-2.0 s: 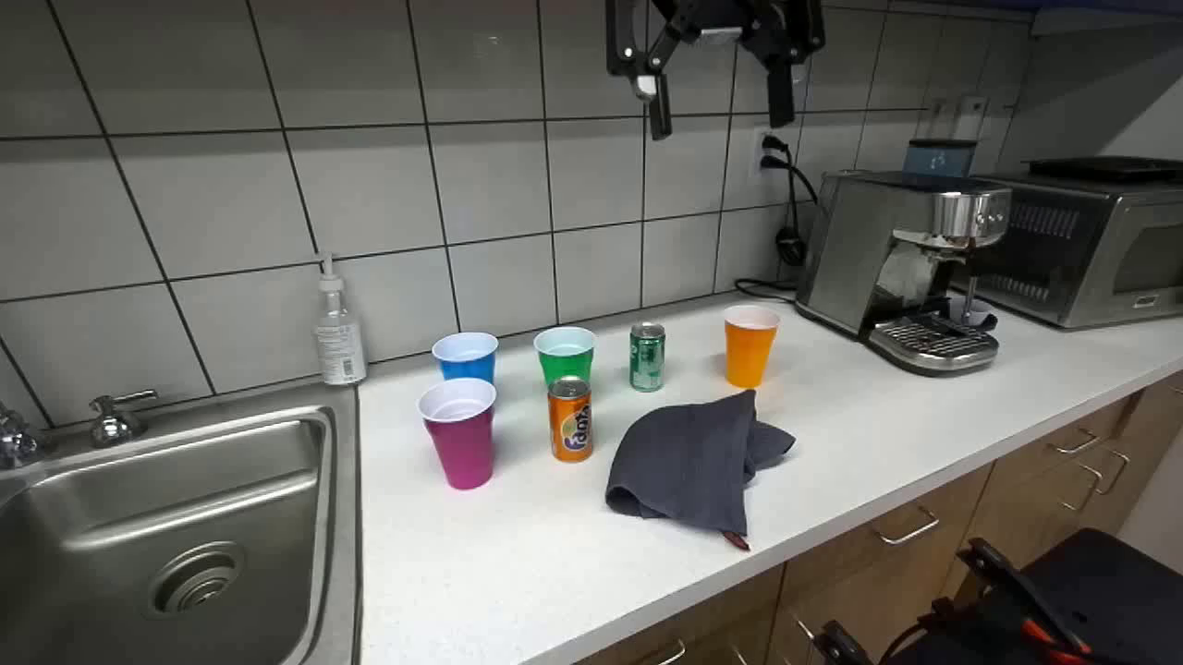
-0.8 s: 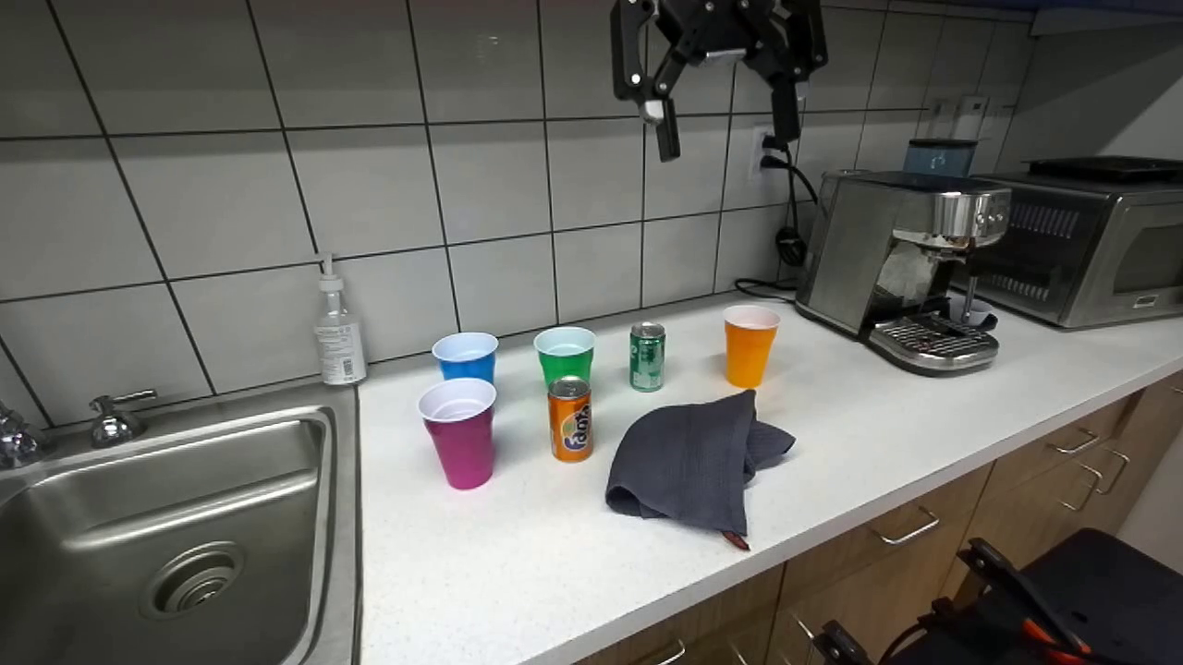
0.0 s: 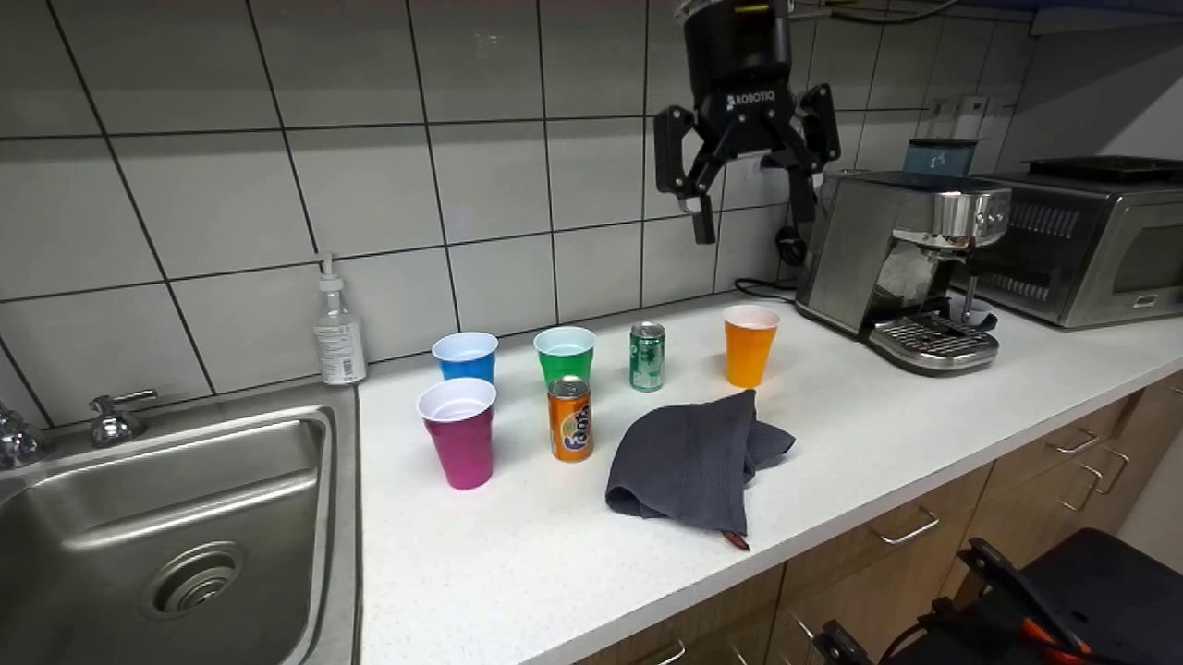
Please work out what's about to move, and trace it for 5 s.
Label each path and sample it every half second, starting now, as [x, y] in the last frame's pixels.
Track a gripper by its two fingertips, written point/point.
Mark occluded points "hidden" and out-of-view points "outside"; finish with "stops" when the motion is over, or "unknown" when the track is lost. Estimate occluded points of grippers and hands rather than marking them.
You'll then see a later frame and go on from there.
gripper: [799, 222]/[712, 242] [831, 253]/[762, 275] [841, 283]/[780, 308] [841, 283]/[779, 307] [840, 283]/[779, 308] [820, 300]/[761, 323] [811, 316]/[753, 335] [793, 309]/[738, 325] [779, 302]/[727, 315] [759, 306]/[709, 318] [749, 319]/[701, 331]

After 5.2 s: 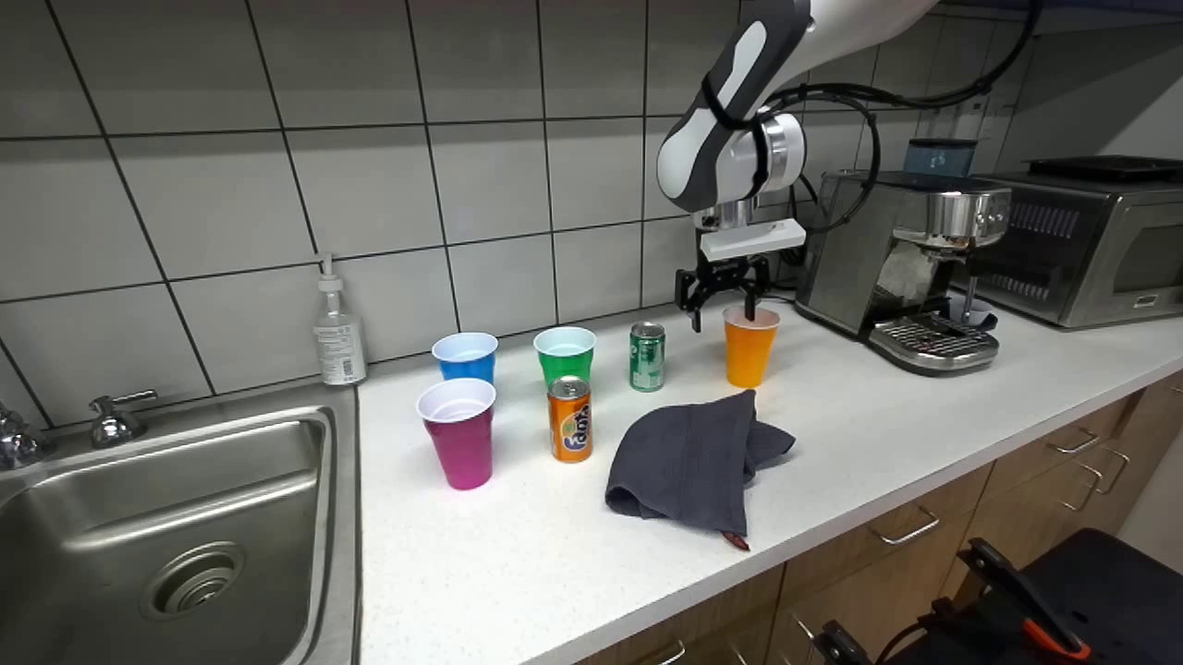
orange plastic cup: [749, 345] [749, 345] [752, 345] [763, 333] [768, 315] [765, 300] [755, 297] [735, 289] [707, 279] [676, 274] [651, 272]
gripper: [748, 319]/[700, 332] [741, 325]/[708, 334] [731, 329]/[726, 331] [742, 319]/[740, 319] [749, 300]/[747, 301] [744, 285]/[742, 286] [736, 283]/[733, 284] [719, 273]/[716, 274] [686, 263]/[684, 264] [656, 257]/[653, 258] [633, 253]/[630, 254]

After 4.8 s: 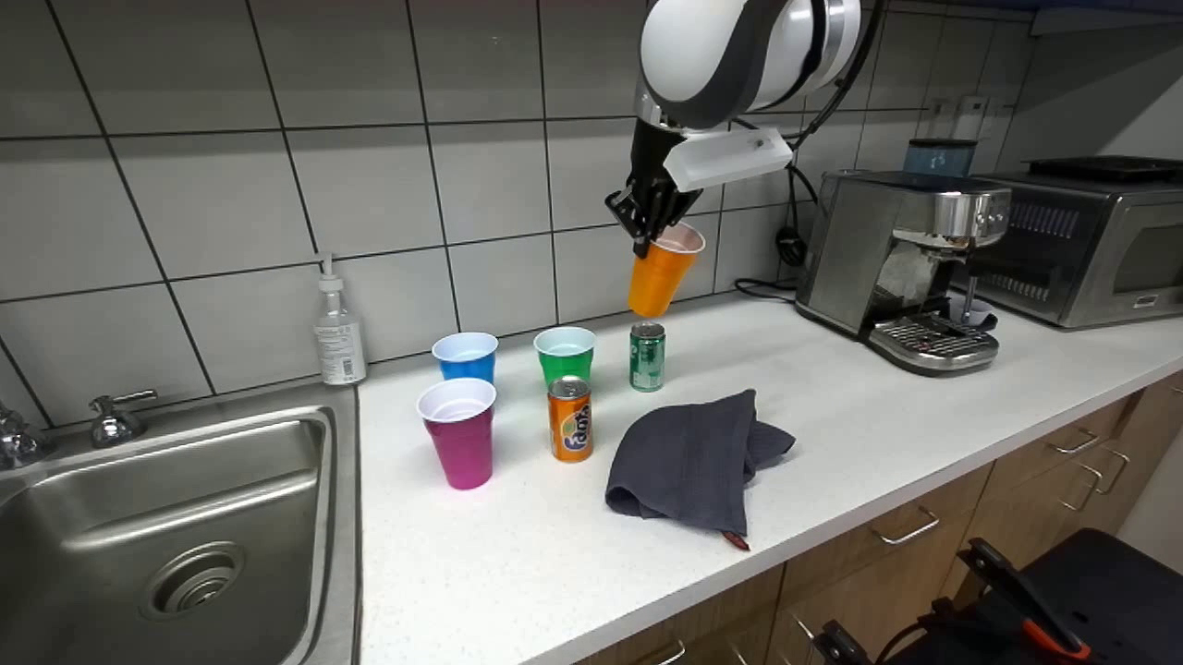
orange plastic cup: [662, 270] [636, 276] [610, 283] [592, 285] [580, 293] [575, 304] [571, 310] [575, 316] [577, 318] [577, 321] [572, 339]
gripper: [642, 253]/[639, 254] [616, 260]/[614, 261] [591, 268]/[588, 269] [573, 272]/[570, 273] [559, 278]/[556, 279] [555, 290]/[552, 291] [552, 298]/[550, 299] [555, 303]/[552, 305] [556, 306]/[553, 307] [556, 310]/[553, 312] [570, 306]/[545, 320]

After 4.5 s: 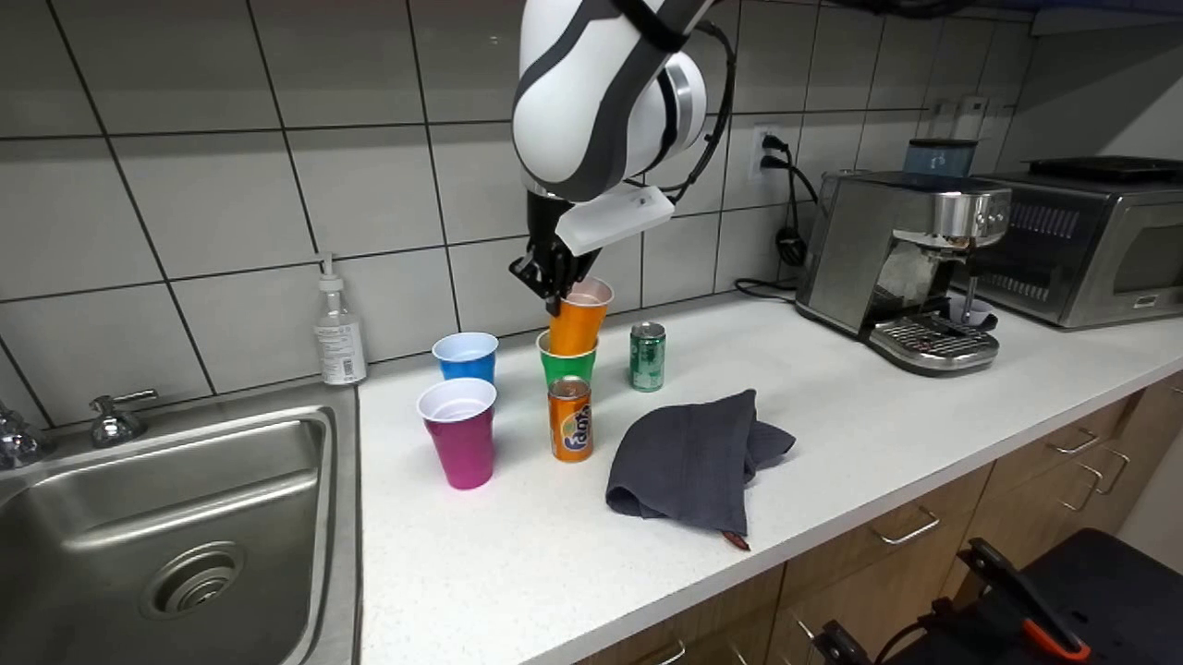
orange plastic cup: [577, 321] [572, 340] [566, 359] stops
gripper: [556, 311]/[554, 312] [571, 305]/[544, 320] [586, 292]/[539, 318] [592, 295]/[545, 321] [592, 295]/[545, 322] [592, 295]/[545, 322] [592, 295]/[545, 322] [592, 295]/[545, 322] [592, 296]/[542, 321] [585, 302]/[530, 325] [572, 312]/[511, 331]

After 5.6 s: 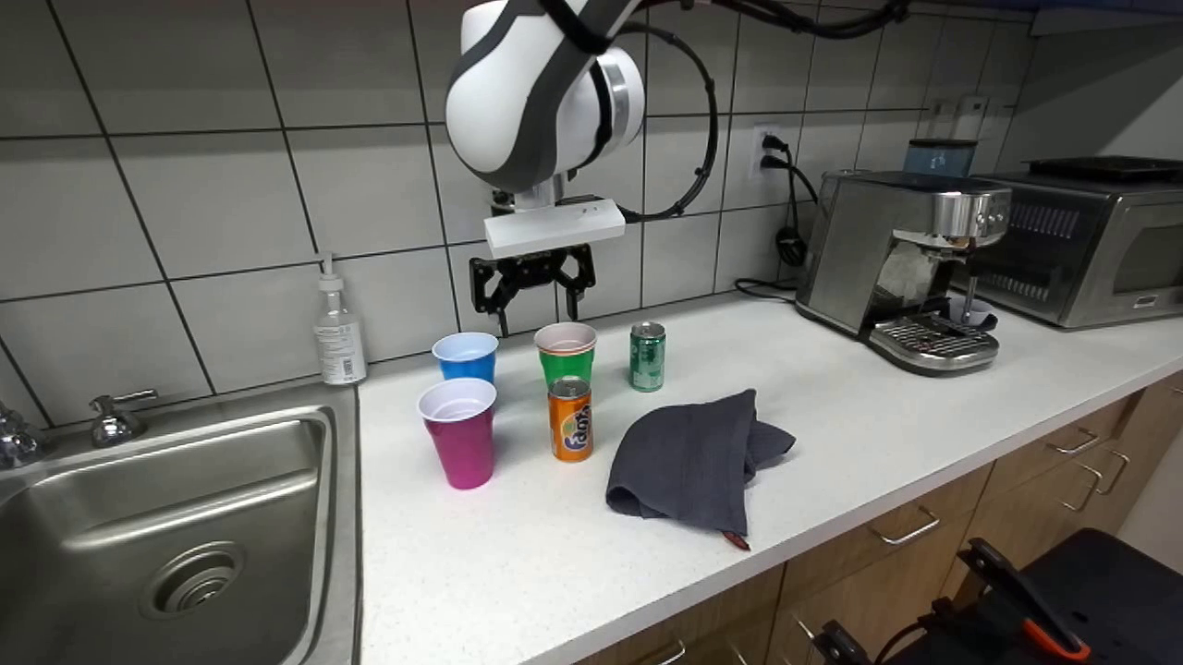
gripper: [569, 316]/[508, 334] [571, 327]/[509, 344] [567, 333]/[501, 345] [555, 333]/[489, 339] [543, 338]/[478, 341] [530, 346]/[468, 344] [516, 351]/[457, 345] [514, 353]/[460, 344] [518, 362]/[467, 351] stops

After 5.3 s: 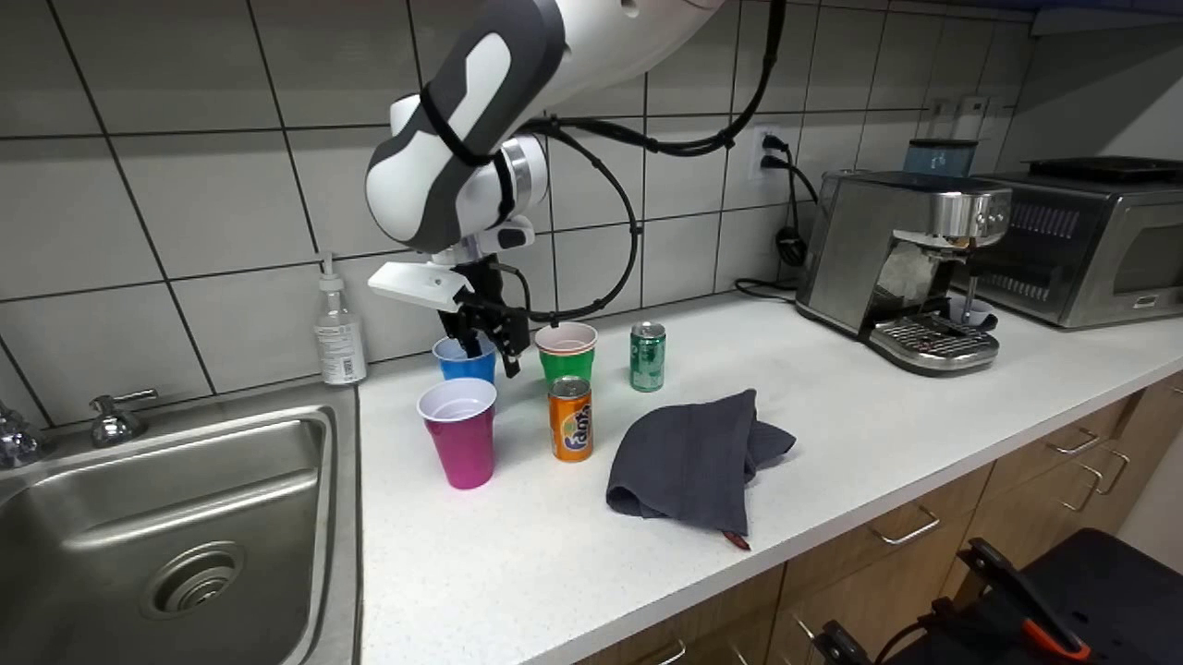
blue plastic cup: [468, 375] [469, 377] [469, 378] [464, 372] [458, 349] [466, 334] [474, 320] [477, 308] [475, 299] [481, 290] [487, 281]
gripper: [514, 373]/[477, 364] [500, 373]/[491, 371] [492, 367]/[490, 366] [486, 359]/[483, 358] [480, 332]/[477, 331] [500, 316]/[498, 316] [507, 309]/[504, 308] [503, 294]/[500, 293] [500, 288]/[497, 287] [507, 280]/[503, 280] [514, 267]/[510, 267]

